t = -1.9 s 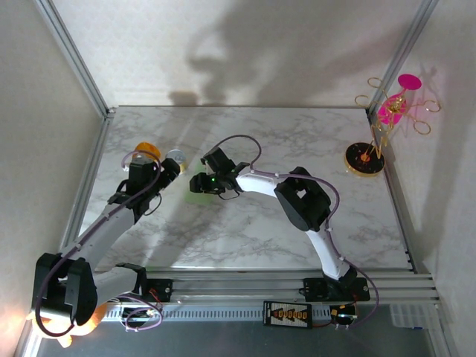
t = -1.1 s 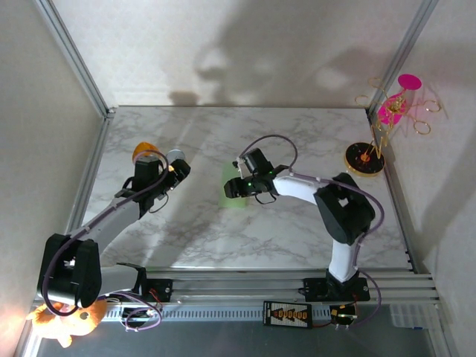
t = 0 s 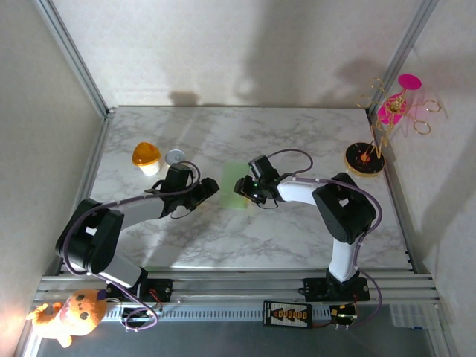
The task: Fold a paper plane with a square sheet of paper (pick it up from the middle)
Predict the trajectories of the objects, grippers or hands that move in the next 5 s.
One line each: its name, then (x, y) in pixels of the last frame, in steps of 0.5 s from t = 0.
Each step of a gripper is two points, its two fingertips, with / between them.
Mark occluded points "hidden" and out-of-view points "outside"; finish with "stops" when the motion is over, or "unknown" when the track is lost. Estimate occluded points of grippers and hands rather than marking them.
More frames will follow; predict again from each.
robot's left gripper: (205, 199)/(217, 189) (215, 203)/(222, 197) (220, 202)/(226, 197) (222, 197)/(226, 193) (224, 189)/(226, 186) (225, 185)/(226, 184) (224, 184)/(224, 184) (226, 183)/(226, 183) (226, 183)/(226, 183) (226, 184)/(226, 184) (212, 182)/(216, 177)
robot's right gripper: (237, 191)/(245, 195) (238, 190)/(246, 195) (238, 191)/(246, 195) (238, 191)/(246, 195) (238, 191)/(246, 195) (238, 191)/(246, 195) (239, 181)/(254, 181) (225, 201)/(238, 187) (229, 200)/(238, 189) (229, 197)/(234, 190) (228, 201)/(229, 200)

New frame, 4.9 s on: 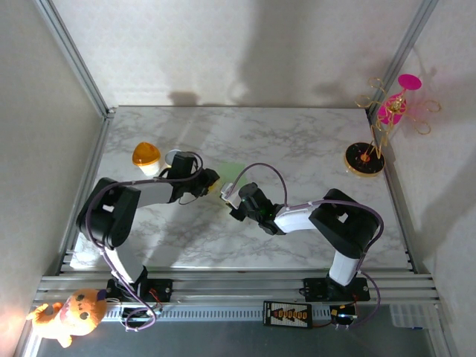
robot's left gripper: (215, 184)/(219, 179) (221, 179)/(225, 175) (223, 184)/(225, 182) (225, 183)/(226, 182) (226, 182)/(226, 182) (226, 182)/(227, 182) (226, 182)/(227, 182) (226, 182)/(227, 182) (226, 182)/(227, 182) (223, 180)/(227, 178) (220, 192)/(223, 189)
robot's right gripper: (229, 200)/(230, 198) (228, 213)/(228, 212) (231, 212)/(231, 211) (235, 206)/(236, 205) (238, 203)/(239, 202) stops

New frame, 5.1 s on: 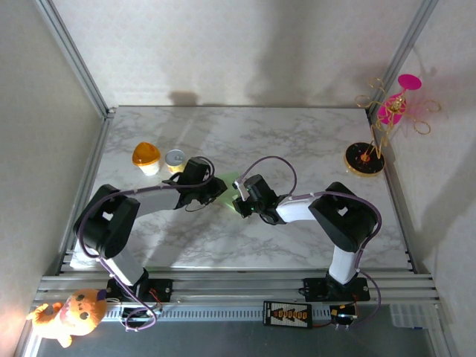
robot's left gripper: (222, 191)/(225, 189) (227, 195)/(229, 194) (229, 198)/(231, 197) (229, 199)/(230, 198) (229, 200)/(230, 198) (228, 197)/(230, 195) (227, 198)/(229, 197) stops
robot's right gripper: (236, 203)/(238, 201) (236, 202)/(238, 201) (236, 202)/(238, 201) (236, 202)/(238, 201) (236, 202)/(238, 201) (237, 201)/(238, 201) (237, 201)/(238, 200) (237, 201)/(238, 200) (239, 192)/(245, 189) (236, 206)/(236, 206) (233, 207)/(233, 207)

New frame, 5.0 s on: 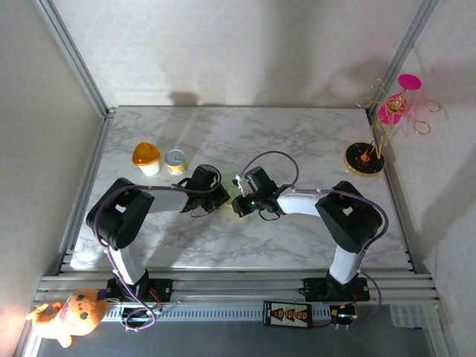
robot's left gripper: (226, 199)/(227, 198) (226, 199)/(227, 199) (226, 199)/(227, 199) (226, 199)/(227, 198) (227, 199)/(227, 198) (227, 198)/(227, 198) (226, 198)/(227, 197) (231, 189)/(233, 188) (235, 198)/(236, 197) (233, 201)/(233, 201) (231, 201)/(232, 200)
robot's right gripper: (233, 207)/(234, 207) (236, 209)/(236, 209) (236, 209)/(236, 209) (240, 212)/(241, 212) (249, 217)/(250, 217) (240, 208)/(241, 208) stops

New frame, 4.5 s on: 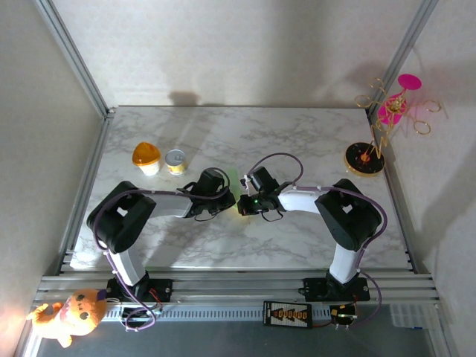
robot's left gripper: (233, 201)/(233, 201) (231, 201)/(232, 200) (220, 194)/(221, 193) (207, 187)/(209, 186) (198, 179)/(206, 173) (208, 191)/(215, 183) (215, 196)/(221, 190) stops
robot's right gripper: (240, 210)/(240, 210) (240, 211)/(240, 211) (240, 211)/(240, 211) (239, 210)/(240, 210) (231, 193)/(236, 193) (232, 197)/(238, 197) stops

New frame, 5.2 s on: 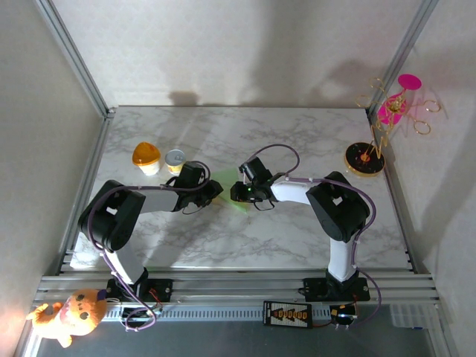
robot's left gripper: (218, 194)/(221, 191) (218, 192)/(221, 190) (218, 190)/(218, 190) (217, 187)/(217, 187) (221, 185)/(221, 185) (220, 185)/(220, 185) (211, 183)/(214, 178) (209, 196)/(212, 192) (218, 196)/(221, 192) stops
robot's right gripper: (233, 196)/(239, 197) (233, 196)/(239, 197) (232, 196)/(239, 196) (236, 185)/(250, 180) (231, 202)/(242, 193) (233, 199)/(239, 193) (235, 196)/(238, 194) (237, 200)/(239, 198) stops

